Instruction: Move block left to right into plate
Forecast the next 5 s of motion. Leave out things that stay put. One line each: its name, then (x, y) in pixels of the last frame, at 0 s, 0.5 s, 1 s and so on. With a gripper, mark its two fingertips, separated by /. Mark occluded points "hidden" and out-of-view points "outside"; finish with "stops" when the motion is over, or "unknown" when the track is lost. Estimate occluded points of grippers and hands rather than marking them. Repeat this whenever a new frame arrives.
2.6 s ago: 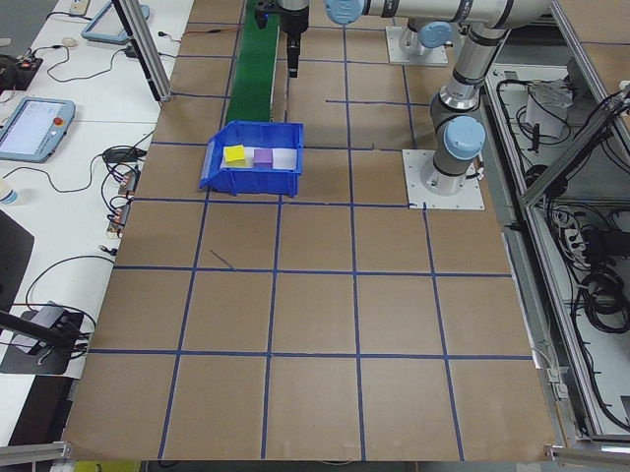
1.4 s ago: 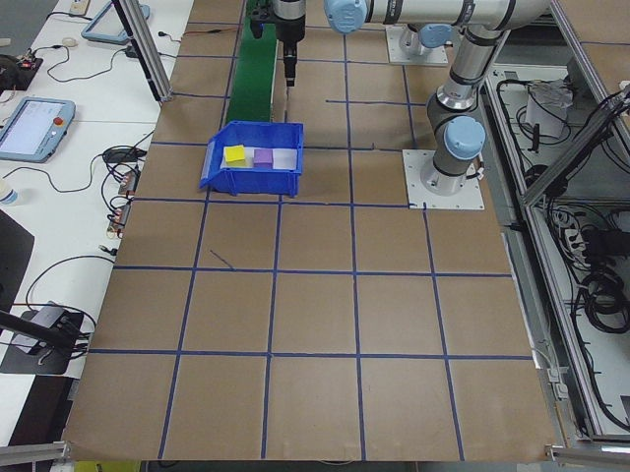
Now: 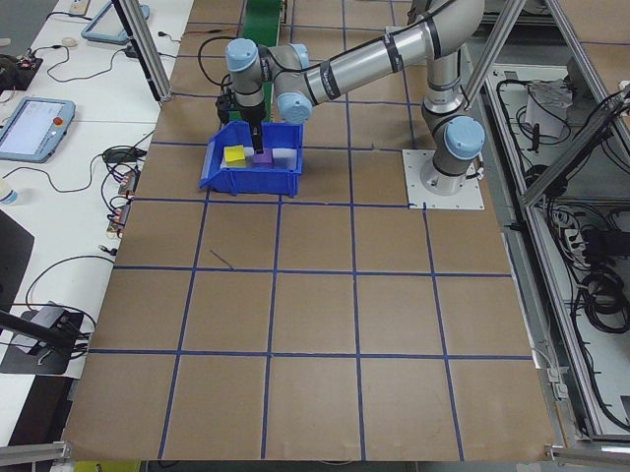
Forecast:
purple block: (263, 157) (263, 157) (262, 155) (259, 148) (255, 124) (251, 93) (249, 93) (249, 94) (249, 92) (249, 90) (250, 84)
robot's left gripper: (260, 152)/(258, 132) (268, 162)/(266, 142) (265, 165)/(264, 158) (259, 158)/(259, 153) (254, 115)/(254, 109) (252, 86)/(252, 81) (248, 99)/(248, 80) (247, 103)/(247, 83) (235, 105)/(236, 84) (226, 137)/(224, 115) (228, 161)/(225, 140)

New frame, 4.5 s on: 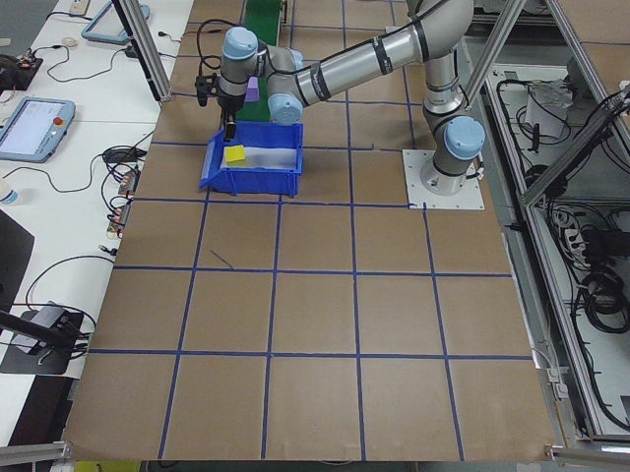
purple block: (249, 89) (250, 83) (251, 77) (252, 72) (252, 66) (253, 63) hidden hidden hidden (257, 40) (257, 37)
yellow block: (234, 156) (234, 156) (234, 156) (231, 133) (228, 104) (230, 85) (245, 87) (247, 94) (248, 100) (249, 94) (249, 89)
robot's left gripper: (226, 139)/(224, 117) (228, 162)/(225, 141) (234, 168)/(231, 155) (230, 163)/(229, 157) (217, 124)/(216, 117) (229, 87)/(229, 79) (244, 93)/(244, 86) (247, 109)/(247, 87) (242, 105)/(242, 83) (260, 84)/(258, 63) (284, 76)/(280, 55)
robot's right gripper: outside outside outside outside outside outside outside (261, 2)/outside stops

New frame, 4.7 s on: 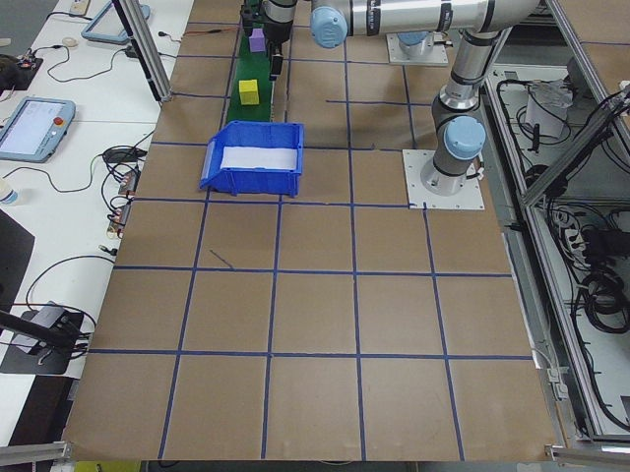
purple block: (257, 40) (257, 36) (257, 31) (258, 27) (259, 22) (259, 18) (260, 13) hidden hidden hidden hidden
yellow block: (249, 92) (249, 87) (250, 81) (251, 76) (252, 70) (253, 65) (254, 59) (255, 54) (255, 49) (256, 45) (257, 40)
robot's left gripper: (271, 80)/(268, 58) (286, 76)/(282, 55) (291, 75)/(286, 54) (295, 73)/(289, 52) (294, 81)/(287, 60) (298, 77)/(293, 56) stops
robot's right gripper: (262, 4)/(263, 0) (262, 4)/(263, 0) (261, 3)/outside (261, 3)/outside (260, 3)/outside (259, 6)/(260, 2) (262, 13)/(262, 8) (263, 18)/(263, 14) (262, 9)/(262, 6) outside outside

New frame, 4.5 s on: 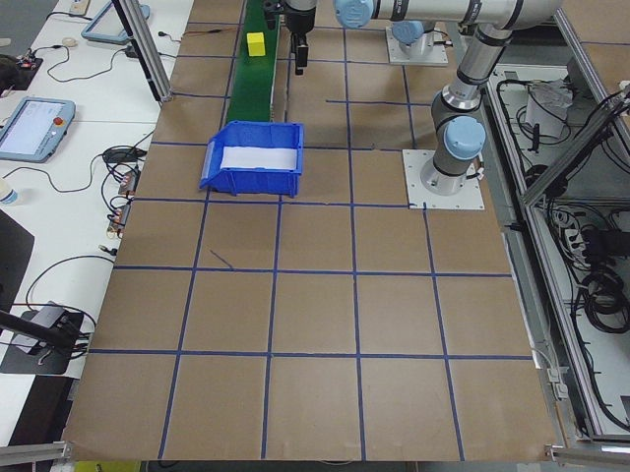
yellow block: (256, 44) (257, 39) (257, 34) (258, 30) (258, 25) (259, 20) (260, 16) (260, 12) (261, 9) hidden hidden
robot's right gripper: outside outside outside outside outside outside outside (261, 6)/outside (260, 16)/(260, 10) (264, 10)/(264, 5) outside

